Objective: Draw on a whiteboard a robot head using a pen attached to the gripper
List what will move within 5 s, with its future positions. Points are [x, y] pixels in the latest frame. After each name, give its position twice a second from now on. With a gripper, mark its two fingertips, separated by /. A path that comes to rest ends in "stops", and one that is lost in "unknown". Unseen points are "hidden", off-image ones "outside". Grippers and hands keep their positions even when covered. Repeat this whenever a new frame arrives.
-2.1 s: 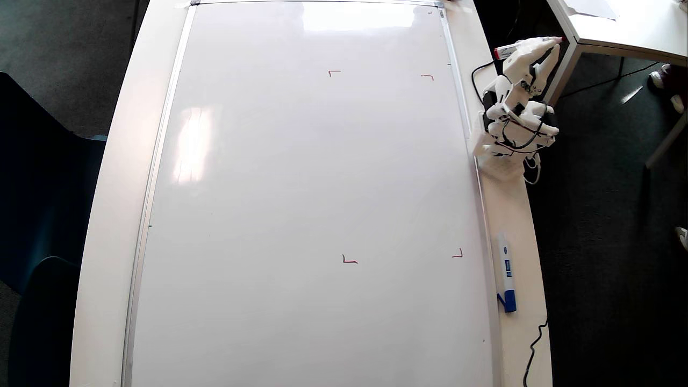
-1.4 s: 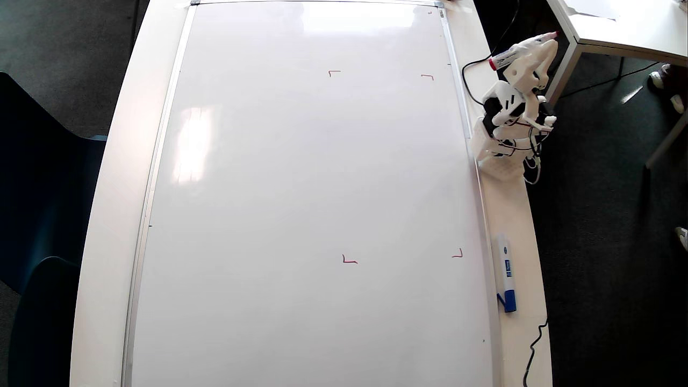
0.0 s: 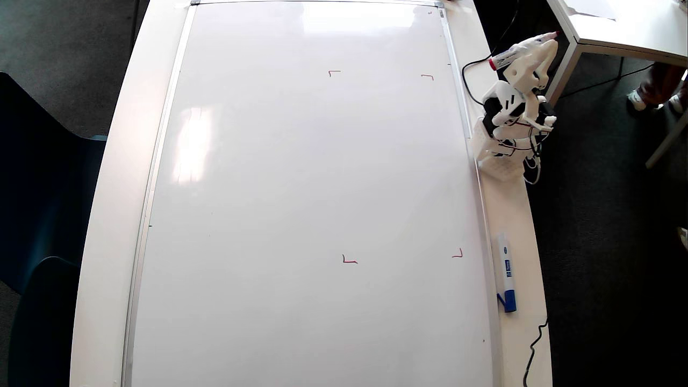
red whiteboard marker: [522, 49] [522, 49] [503, 53] [484, 56] [455, 70] [410, 100] [391, 131] [379, 147] [372, 157] [374, 163] [377, 166]
gripper: [556, 42]/[556, 42] [556, 42]/[556, 42] [530, 34]/[530, 34] [479, 39]/[479, 38] [422, 75]/[422, 75] [382, 118]/[381, 118] [368, 153]/[368, 153] [356, 165]/[356, 165] [352, 178]/[352, 177] [351, 186]/[351, 186] [353, 191]/[353, 191]

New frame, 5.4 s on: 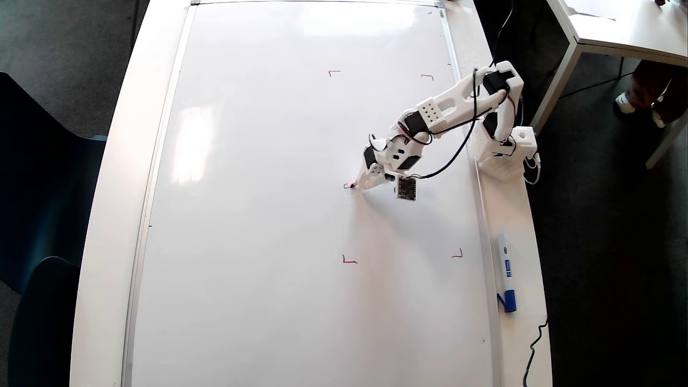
red whiteboard marker: [380, 169] [410, 160] [432, 154] [438, 149] [436, 131] [436, 109] [436, 97] [431, 96] [404, 98] [380, 100] [371, 105]
gripper: [361, 191]/[361, 191] [390, 182]/[390, 182] [413, 176]/[413, 175] [423, 173]/[423, 173] [416, 153]/[416, 153] [412, 128]/[412, 128] [411, 109]/[411, 109] [406, 112]/[406, 112] [380, 115]/[380, 115] [355, 117]/[355, 116] [344, 120]/[344, 120]

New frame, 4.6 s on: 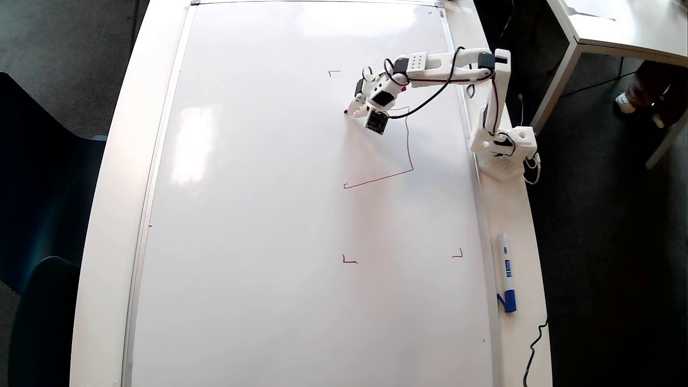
red whiteboard marker: [375, 100] [370, 106] [373, 130] [376, 153] [379, 157] [382, 161] [388, 159] [391, 157] [393, 157] [400, 155] [404, 149]
gripper: [350, 117]/[350, 117] [344, 124]/[344, 123] [346, 147]/[346, 147] [357, 173]/[357, 173] [358, 187]/[358, 187] [358, 183]/[358, 183] [373, 177]/[373, 177] [368, 179]/[368, 179] [369, 180]/[369, 180] [385, 176]/[385, 176] [383, 169]/[383, 169]

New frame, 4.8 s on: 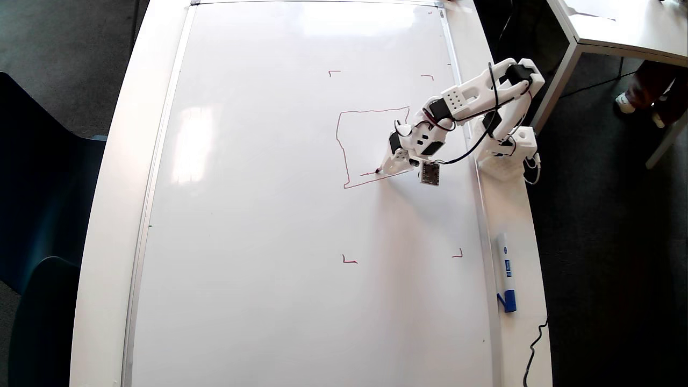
red whiteboard marker: [405, 154] [402, 141] [398, 141] [394, 147] [391, 153] [391, 157] [389, 134] [390, 133] [396, 132] [405, 129] [406, 121]
gripper: [386, 175]/[386, 175] [381, 160]/[381, 160] [376, 161]/[376, 161] [367, 161]/[367, 161] [370, 174]/[370, 174] [369, 178]/[369, 178] [364, 153]/[364, 153] [366, 151]/[366, 151] [373, 151]/[373, 151] [384, 151]/[384, 151] [383, 137]/[383, 137]

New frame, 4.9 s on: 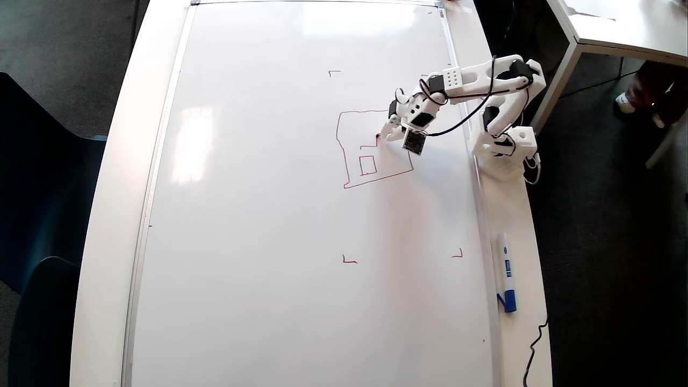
red whiteboard marker: [406, 123] [404, 115] [396, 112] [387, 118] [391, 125] [404, 127] [414, 129] [414, 134] [415, 139] [414, 132] [414, 126]
gripper: [383, 141]/[383, 141] [384, 129]/[384, 129] [368, 129]/[368, 129] [362, 139]/[362, 139] [364, 149]/[364, 148] [365, 149]/[365, 149] [392, 148]/[392, 148] [391, 156]/[391, 156] [390, 158]/[390, 158] [389, 152]/[389, 152] [388, 141]/[388, 141]

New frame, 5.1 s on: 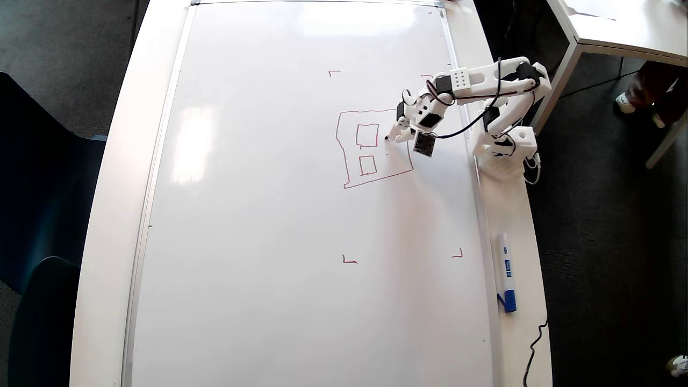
red whiteboard marker: [414, 125] [417, 125] [420, 126] [425, 129] [427, 133] [419, 136] [414, 135] [413, 129] [405, 127] [388, 131] [375, 137]
gripper: [389, 142]/[389, 142] [394, 143]/[394, 143] [403, 145]/[403, 145] [408, 149]/[408, 149] [407, 155]/[407, 155] [396, 156]/[396, 156] [393, 155]/[393, 155] [392, 145]/[392, 145] [384, 139]/[384, 139] [362, 152]/[362, 152] [345, 153]/[345, 153]

